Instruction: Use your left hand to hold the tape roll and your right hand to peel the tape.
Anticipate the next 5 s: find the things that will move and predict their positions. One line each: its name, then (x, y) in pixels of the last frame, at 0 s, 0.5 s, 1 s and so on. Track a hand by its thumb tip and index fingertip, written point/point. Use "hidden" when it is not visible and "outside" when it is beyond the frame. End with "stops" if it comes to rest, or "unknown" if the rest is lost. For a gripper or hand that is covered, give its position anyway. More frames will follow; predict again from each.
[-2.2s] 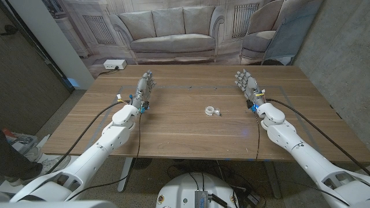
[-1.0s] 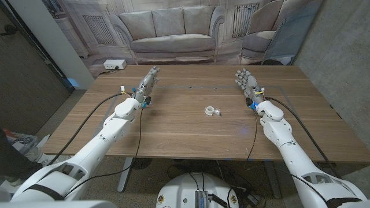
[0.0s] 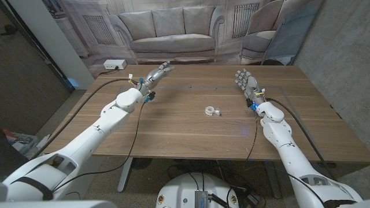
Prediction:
left robot hand: (174, 68)/(169, 62) (180, 69)/(176, 62) (185, 70)/(182, 62) (190, 73)/(188, 63) (195, 75)/(195, 65) (200, 79)/(200, 67) (204, 84)/(206, 71) (206, 89)/(209, 75) (208, 94)/(210, 80) (208, 99)/(211, 84) (207, 103)/(212, 89)

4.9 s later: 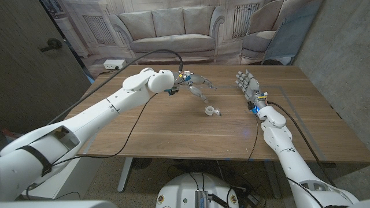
left robot hand: (207, 103)/(212, 88) (206, 106)/(211, 91) (205, 106)/(210, 94) (204, 107)/(210, 97) (205, 107)/(211, 100) (205, 110)/(213, 102) (206, 112)/(213, 104) (206, 114)/(214, 106) stops

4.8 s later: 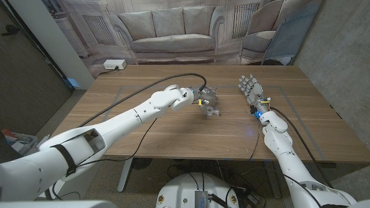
clear tape dispenser with roll: (213, 111) (212, 109) (212, 106) (213, 102) (213, 97) (214, 93) (214, 91) (214, 90) (216, 89) (219, 87) (222, 85)
left robot hand: (208, 114)/(214, 108) (209, 113)/(213, 106) (210, 111)/(213, 103) (211, 107)/(212, 99) (211, 103)/(212, 94) (212, 99)/(211, 90) (211, 96)/(210, 88) (211, 94)/(209, 87) (211, 92)/(210, 86) (214, 90)/(213, 84) (217, 88)/(217, 82)

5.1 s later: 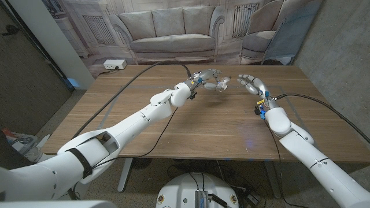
clear tape dispenser with roll: (223, 85) (226, 86) (229, 86) (232, 86) (233, 86) (233, 86) (233, 86) (232, 86) (231, 87) stops
left robot hand: (218, 88)/(217, 81) (221, 88)/(221, 82) (224, 88)/(225, 82) (226, 88)/(227, 81) (227, 88)/(229, 81) (228, 87)/(229, 81) (228, 87)/(229, 81) (227, 88)/(228, 81) (226, 89)/(227, 82) stops

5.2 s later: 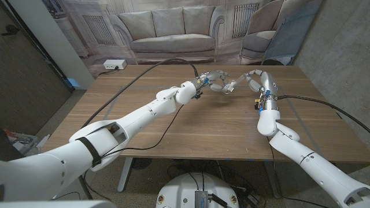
clear tape dispenser with roll: (229, 88) (228, 90) (227, 90) (226, 91) (225, 92) (224, 93) (224, 93) (224, 93) (223, 93) stops
left robot hand: (224, 90)/(225, 84) (223, 91)/(224, 85) (221, 92)/(222, 86) (221, 93)/(222, 87) (220, 94)/(221, 87) (219, 94)/(220, 88) (219, 95)/(219, 88) (219, 95)/(219, 88) (219, 96)/(219, 88) (217, 96)/(217, 88) (216, 95)/(215, 87)
right robot hand: (246, 76)/(246, 74) (246, 75)/(247, 73) (247, 73)/(248, 72) (248, 73)/(249, 71) (249, 72)/(250, 71) (250, 72)/(251, 71) (250, 73)/(251, 71) (249, 72)/(251, 70) (247, 70)/(250, 69) (249, 66)/(251, 66) (249, 64)/(251, 64)

